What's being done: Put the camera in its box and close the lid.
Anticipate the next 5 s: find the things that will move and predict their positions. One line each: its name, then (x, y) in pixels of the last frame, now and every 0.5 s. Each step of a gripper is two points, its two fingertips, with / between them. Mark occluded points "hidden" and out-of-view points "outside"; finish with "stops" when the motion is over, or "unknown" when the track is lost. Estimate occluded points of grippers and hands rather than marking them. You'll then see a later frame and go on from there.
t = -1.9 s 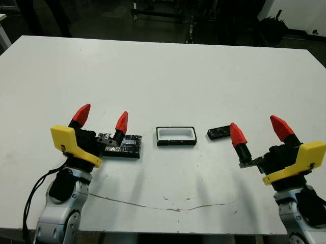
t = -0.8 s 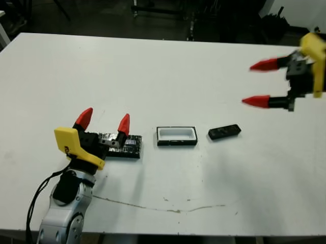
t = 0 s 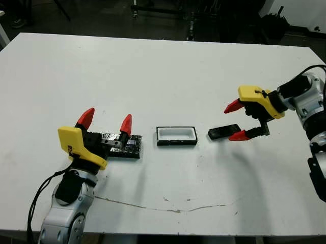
small black camera: (224, 132) (224, 132) (225, 131) (226, 130) (228, 129) (206, 105) (179, 112) (173, 120) (173, 126) (174, 129) (175, 130)
right gripper: (229, 139)/(224, 113) (222, 142)/(218, 116) (222, 139)/(220, 118) (222, 136)/(221, 120) (223, 133)/(223, 122) (200, 109)/(201, 98) (173, 117)/(173, 105) (167, 125)/(167, 114) (167, 130)/(167, 119) (169, 134)/(169, 122) (169, 135)/(170, 124)

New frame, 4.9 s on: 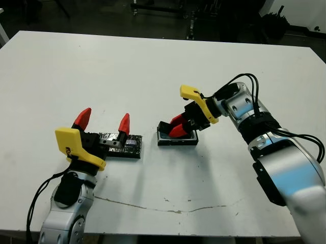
left gripper: (91, 108)/(128, 113) (91, 108)/(128, 113) (90, 108)/(128, 114) (90, 109)/(127, 114) (86, 100)/(125, 111) (82, 89)/(121, 106) (119, 84)/(123, 124) (129, 110)/(122, 145) (127, 119)/(119, 152) (124, 126)/(116, 157) (120, 129)/(112, 160)
right gripper: (169, 135)/(169, 124) (172, 135)/(173, 124) (177, 137)/(177, 123) (183, 138)/(182, 122) (197, 121)/(207, 103) (214, 99)/(236, 80) (230, 134)/(243, 132) (246, 129)/(249, 128) (248, 128)/(251, 127) stops

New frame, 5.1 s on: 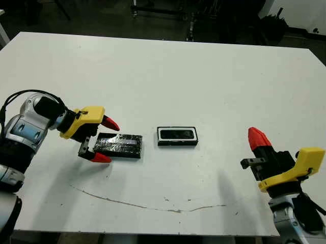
glossy black box lid: (118, 145) (118, 145) (120, 143) (124, 140) (139, 113) (150, 120) (151, 125) (152, 133) (164, 133) (167, 133) (179, 134)
left gripper: (120, 130)/(112, 161) (114, 133)/(111, 161) (112, 134)/(114, 155) (112, 133)/(117, 154) (124, 111)/(133, 130) (138, 116)/(145, 135) (139, 120)/(145, 139) (140, 127)/(144, 146) (153, 125)/(157, 146) (156, 125)/(159, 146) (167, 125)/(171, 146)

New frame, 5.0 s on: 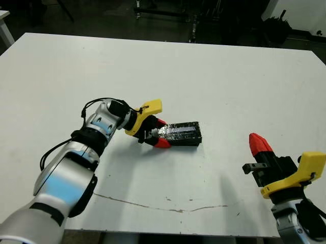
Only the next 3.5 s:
left gripper: (167, 125)/(171, 146) (171, 126)/(174, 147) (183, 125)/(183, 148) (172, 101)/(180, 125) (162, 77)/(176, 102) (152, 67)/(173, 87) (168, 106)/(182, 114) (179, 118)/(183, 121)

